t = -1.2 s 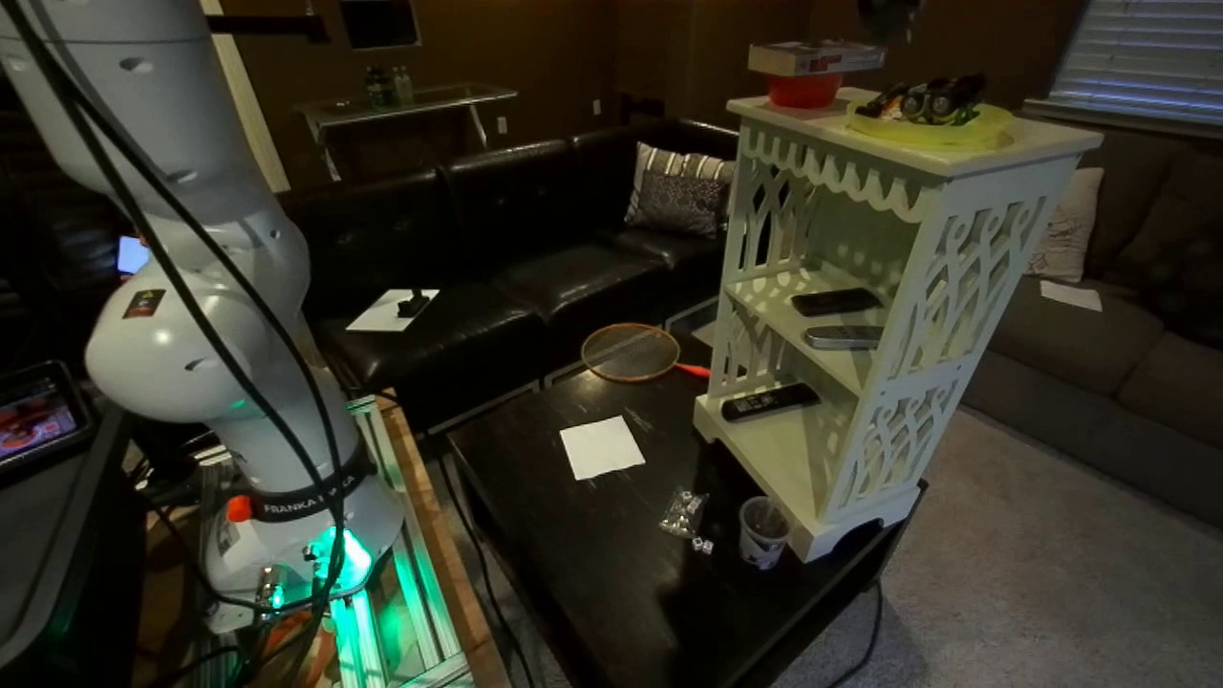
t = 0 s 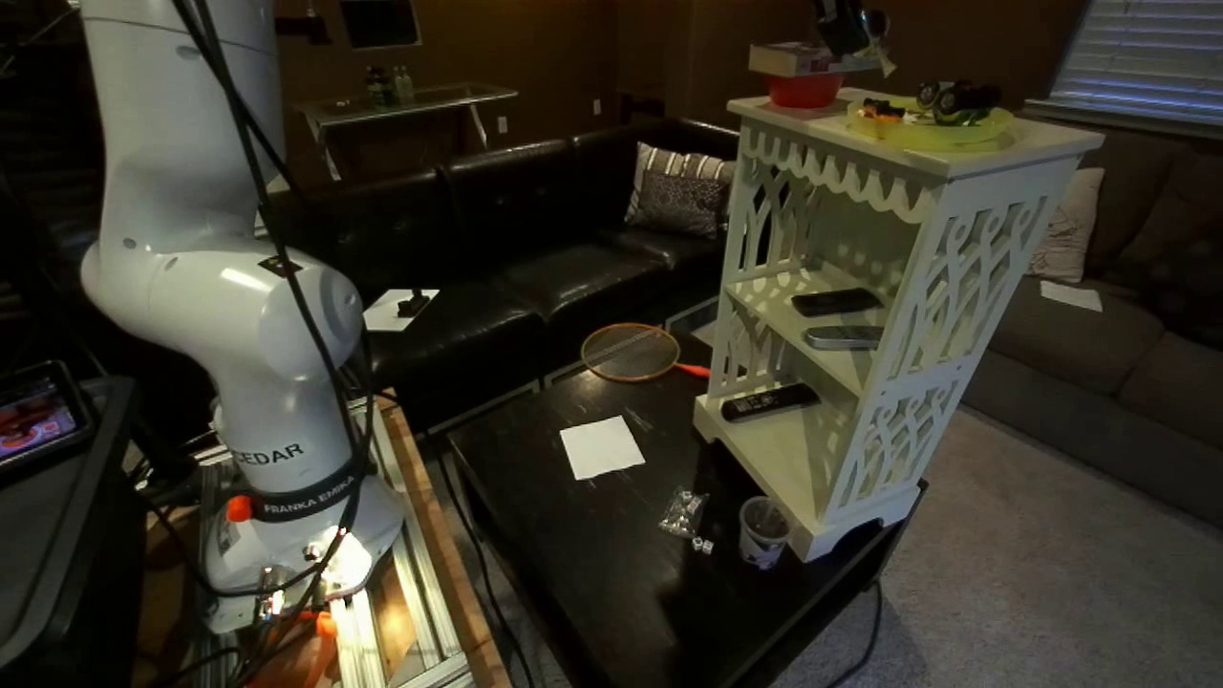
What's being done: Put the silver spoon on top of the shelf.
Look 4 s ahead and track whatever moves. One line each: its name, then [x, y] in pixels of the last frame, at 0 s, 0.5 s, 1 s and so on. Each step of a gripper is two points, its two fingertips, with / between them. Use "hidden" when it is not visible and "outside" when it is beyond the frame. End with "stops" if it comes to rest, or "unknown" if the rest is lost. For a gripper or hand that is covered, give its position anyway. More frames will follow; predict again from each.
silver spoon: [885, 61] [862, 79] [847, 93] [843, 99] [842, 100] [848, 94] stops
gripper: [862, 46]/[862, 51] [833, 59]/[832, 65] [823, 95]/[821, 100] [823, 100]/[820, 105] [812, 86]/[808, 91] [838, 70]/[834, 76] stops

